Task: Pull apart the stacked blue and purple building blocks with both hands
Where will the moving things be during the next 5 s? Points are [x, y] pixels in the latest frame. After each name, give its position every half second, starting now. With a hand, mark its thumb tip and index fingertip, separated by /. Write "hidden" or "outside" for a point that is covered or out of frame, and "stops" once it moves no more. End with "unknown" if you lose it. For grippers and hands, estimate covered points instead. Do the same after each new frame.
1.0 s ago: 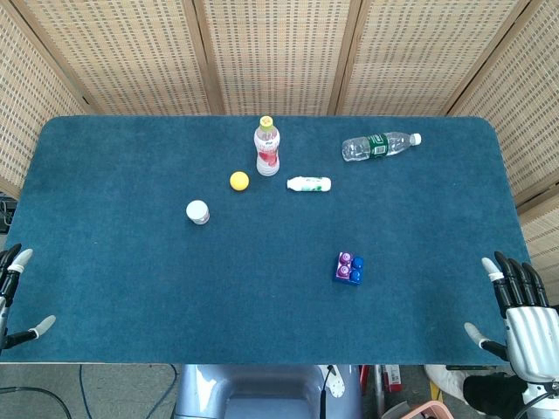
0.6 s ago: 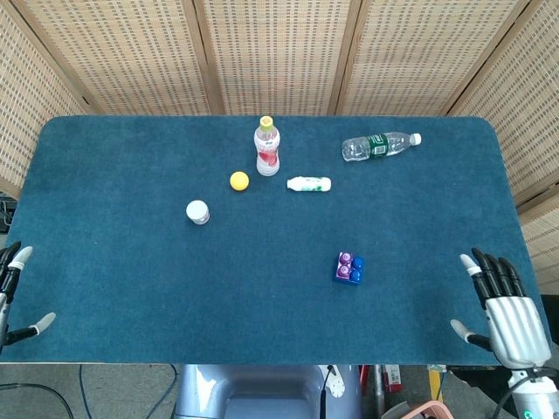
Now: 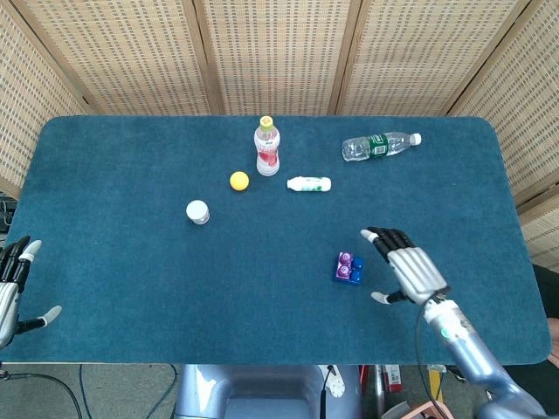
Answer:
blue building block: [348, 270] [348, 270] [348, 270] [348, 270] [345, 267] [319, 251] [287, 231] [269, 221] [261, 219] stops
purple building block: [344, 265] [344, 265] [345, 264] [346, 264] [342, 264] [322, 248] [297, 228] [280, 217] [272, 216] stops
left robot hand: [60, 307]/[40, 242] [59, 305]/[39, 238] [60, 305]/[41, 239] [61, 306]/[43, 240] [63, 306]/[45, 240] [98, 289]/[88, 222] [163, 257]/[165, 188] [211, 244]/[216, 176] [235, 240]/[243, 173] [249, 244]/[257, 184] [259, 243]/[264, 196]
right robot hand: [372, 294]/[362, 231] [341, 285]/[333, 237] [342, 280]/[341, 243] [346, 280]/[345, 247] [341, 280]/[342, 250] [320, 265]/[321, 232] [294, 247]/[294, 211] [276, 237]/[279, 201] [268, 236]/[271, 200] stops

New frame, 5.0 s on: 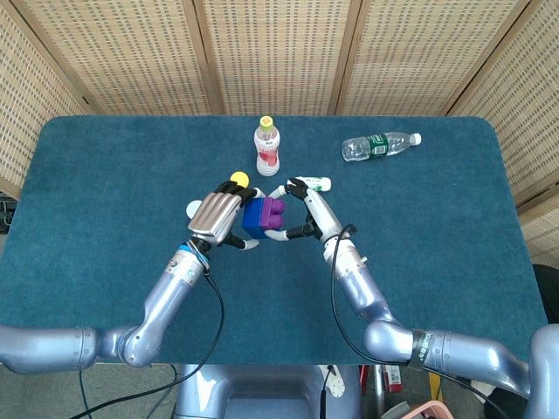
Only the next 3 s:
blue building block: [259, 216] [258, 216] [251, 211] [217, 206] [176, 215] [168, 235] [170, 237]
purple building block: [272, 214] [272, 212] [280, 207] [302, 209] [325, 233] [331, 258] [297, 255]
left robot hand: [259, 243]/[264, 196] [260, 238]/[265, 195] [251, 233]/[255, 192] [218, 227]/[221, 187] [173, 235]/[180, 195] [150, 253]/[162, 201] [122, 247]/[121, 180]
right robot hand: [266, 232]/[270, 196] [265, 231]/[269, 196] [273, 226]/[279, 190] [295, 227]/[300, 192] [322, 250]/[322, 216] [349, 273]/[339, 237] [367, 266]/[355, 208]

